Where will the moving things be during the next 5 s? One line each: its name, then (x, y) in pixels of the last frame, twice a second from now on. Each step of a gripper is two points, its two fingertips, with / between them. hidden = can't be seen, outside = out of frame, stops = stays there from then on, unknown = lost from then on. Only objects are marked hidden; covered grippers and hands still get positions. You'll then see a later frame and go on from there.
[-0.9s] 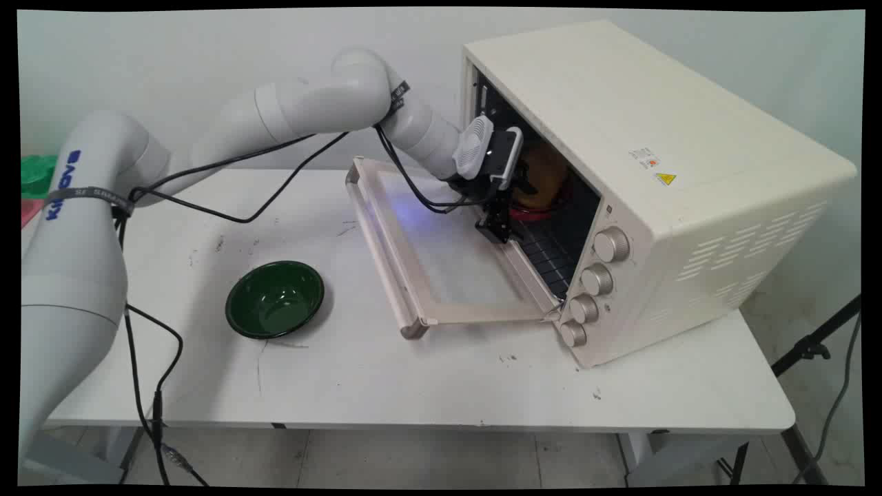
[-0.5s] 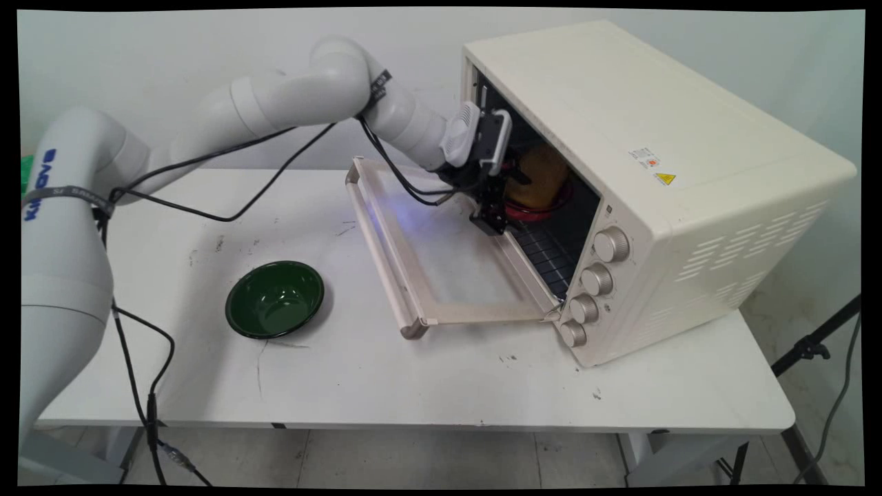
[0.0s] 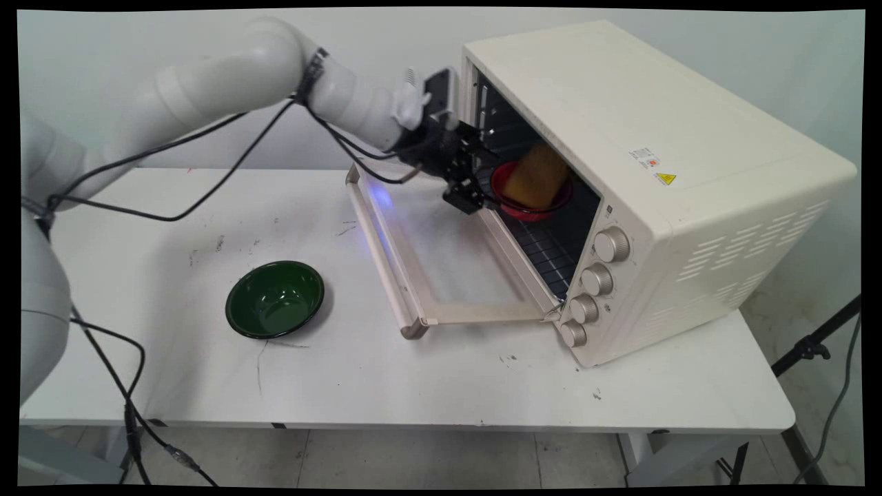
oven door with glass window: (445, 245) (445, 245) (445, 245) (445, 245) (445, 245) (445, 245) (445, 245) (445, 245) (446, 245) (449, 240) (456, 228)
black two-finger gripper: (499, 161)/(498, 205) (454, 145)/(461, 186) (401, 142)/(407, 180) (360, 153)/(362, 189) (323, 166)/(323, 197) (321, 193)/(320, 204) (338, 219)/(336, 225) (364, 239)/(362, 245) (386, 248)/(384, 254) (397, 241)/(395, 246) (404, 211)/(403, 216)

